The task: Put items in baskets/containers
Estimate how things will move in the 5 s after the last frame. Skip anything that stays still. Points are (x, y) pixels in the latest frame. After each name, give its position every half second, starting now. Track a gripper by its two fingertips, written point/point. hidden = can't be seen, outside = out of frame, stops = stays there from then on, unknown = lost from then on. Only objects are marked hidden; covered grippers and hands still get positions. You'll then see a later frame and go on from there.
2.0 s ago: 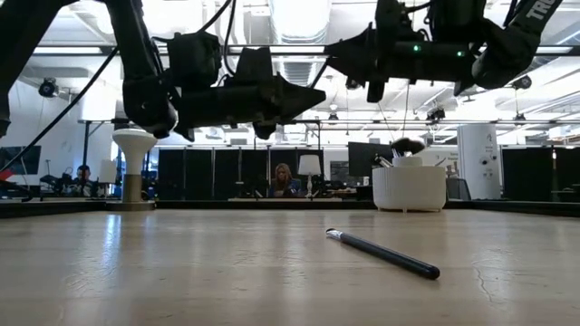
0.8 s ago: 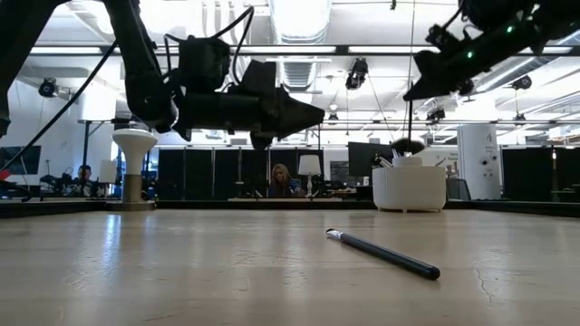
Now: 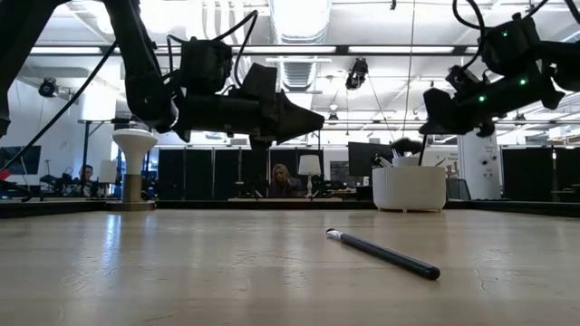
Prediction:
thin black makeup brush: (422, 154) (428, 158) (433, 163) (433, 164) (432, 164) (430, 164) (431, 164) (432, 164) (428, 164) (421, 164) (423, 169)
robot's left gripper: (319, 125)/(321, 120) (319, 130)/(321, 125) (318, 132)/(320, 128) (318, 134)/(320, 130) (318, 138)/(319, 136) stops
robot's right gripper: (420, 132)/(420, 132) (421, 135)/(422, 135) (420, 137)/(427, 138) (438, 129)/(443, 129) (444, 124)/(444, 124) (438, 149)/(438, 149) (444, 125)/(446, 125) (433, 134)/(444, 136) (431, 142)/(433, 142) (431, 129)/(431, 130) (425, 139)/(428, 140)

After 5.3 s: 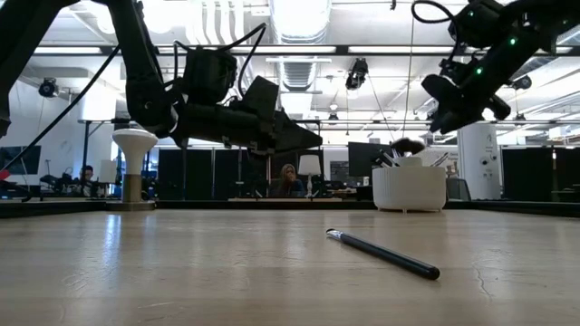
thick black powder brush: hidden hidden hidden hidden hidden hidden (530, 171) (402, 129) (387, 127) (403, 146) (400, 155)
robot's left gripper: (319, 141)/(319, 141) (319, 141)/(319, 141) (325, 150)/(325, 149) (325, 157)/(325, 157) stops
robot's right gripper: (432, 132)/(440, 134) (449, 126)/(450, 126) (504, 147)/(505, 147) outside outside outside (493, 162)/(494, 162) (372, 92)/(372, 93) (380, 99)/(380, 99) (394, 127)/(394, 127) (387, 145)/(390, 144)

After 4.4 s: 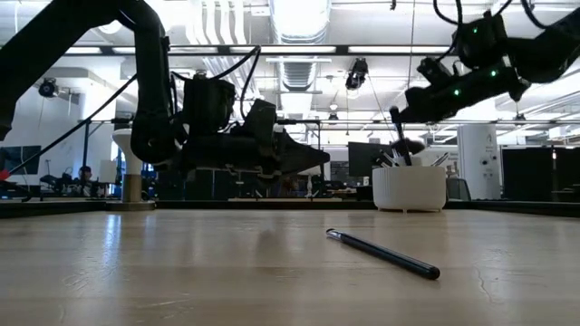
thick black powder brush: (403, 144) (401, 153) (398, 163) (396, 170) stops
black eyeshadow brush with silver ferrule: (383, 254) (383, 254) (383, 254) (383, 254) (383, 254) (383, 254) (383, 254) (383, 254) (365, 252) (268, 244) (261, 243)
robot's left gripper: (326, 158)/(326, 158) (326, 158)/(326, 158) (326, 160)/(326, 160) (325, 158)/(325, 158) (315, 156)/(315, 156) (279, 164)/(288, 158) (293, 180)/(317, 173) (320, 208)/(348, 200) (311, 232)/(334, 228) (308, 234)/(313, 234) (299, 236)/(313, 235)
robot's right gripper: (393, 120)/(393, 120) (390, 145)/(391, 145) (390, 138)/(395, 138) (408, 119)/(409, 119) (425, 131)/(425, 131) (431, 145)/(431, 145) (436, 144)/(436, 144) (435, 133)/(435, 133) (434, 130)/(434, 130) stops

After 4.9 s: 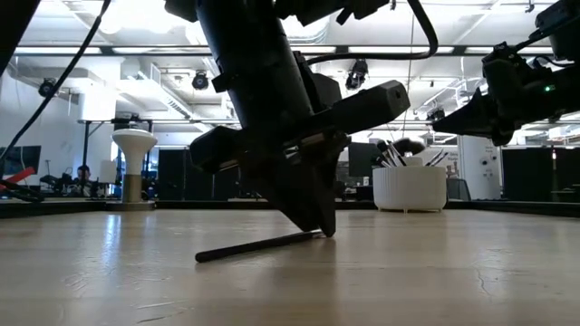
black eyeshadow brush with silver ferrule: (265, 244) (248, 238) (232, 232) (218, 230) (226, 231) (226, 231) (228, 231) (234, 230) (267, 179) (312, 121) (347, 73)
robot's left gripper: (300, 236)/(313, 235) (296, 242)/(298, 242) (270, 176)/(271, 176) (248, 171)/(248, 171) (242, 184)/(254, 179) (171, 192)/(190, 186) (156, 232)/(172, 231) (162, 254)/(163, 254) (214, 194)/(214, 194) (283, 159)/(283, 159) (336, 100)/(336, 100)
robot's right gripper: (433, 128)/(433, 128) (433, 128)/(433, 128) (433, 129)/(433, 129) (434, 131)/(434, 131) (433, 131)/(433, 131) (434, 131)/(434, 131) (433, 130)/(433, 130) (433, 130)/(433, 130) (432, 126)/(432, 126) (432, 113)/(432, 114) (434, 76)/(430, 87)

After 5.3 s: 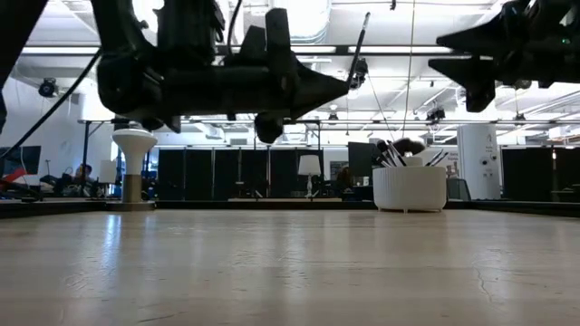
black eyeshadow brush with silver ferrule: (358, 52) (363, 47) (362, 48) (362, 52) (377, 56) (411, 101) (412, 129) (401, 158) (402, 164) (402, 169) (402, 169)
robot's left gripper: (344, 87)/(344, 87) (350, 81)/(350, 81) (349, 82)/(349, 82) (349, 84)/(349, 84) (337, 107)/(338, 102) (325, 120)/(327, 114) (325, 119)/(327, 114) (324, 121)/(326, 115) (323, 126)/(325, 122) (306, 133)/(306, 133) (258, 115)/(258, 115)
robot's right gripper: (435, 45)/(428, 63) (407, 29)/(404, 51) (365, 25)/(365, 47) (348, 38)/(349, 46) (361, 41)/(361, 41) (395, 91)/(395, 91) (400, 111)/(400, 111) (388, 134)/(389, 134) (386, 139)/(389, 139) (394, 123)/(394, 123) (380, 90)/(380, 90)

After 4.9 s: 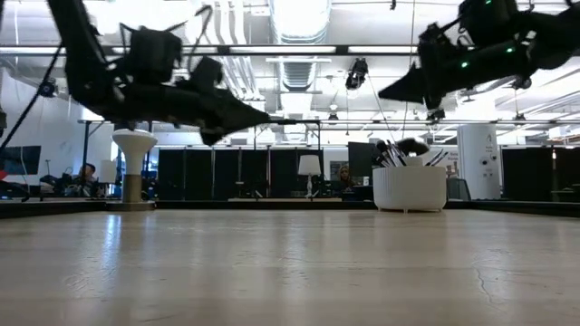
robot's left gripper: (269, 119)/(269, 119) (221, 108)/(221, 108) (198, 105)/(198, 105) (194, 103)/(194, 103) (185, 109)/(185, 109) (168, 110)/(168, 110) (155, 104)/(155, 104) stops
robot's right gripper: (379, 98)/(379, 98) (405, 79)/(405, 79) (434, 71)/(434, 71) (446, 74)/(446, 74) (447, 80)/(447, 80) (448, 77)/(448, 77) (450, 66)/(450, 66) (448, 85)/(448, 85) (447, 91)/(447, 91) stops

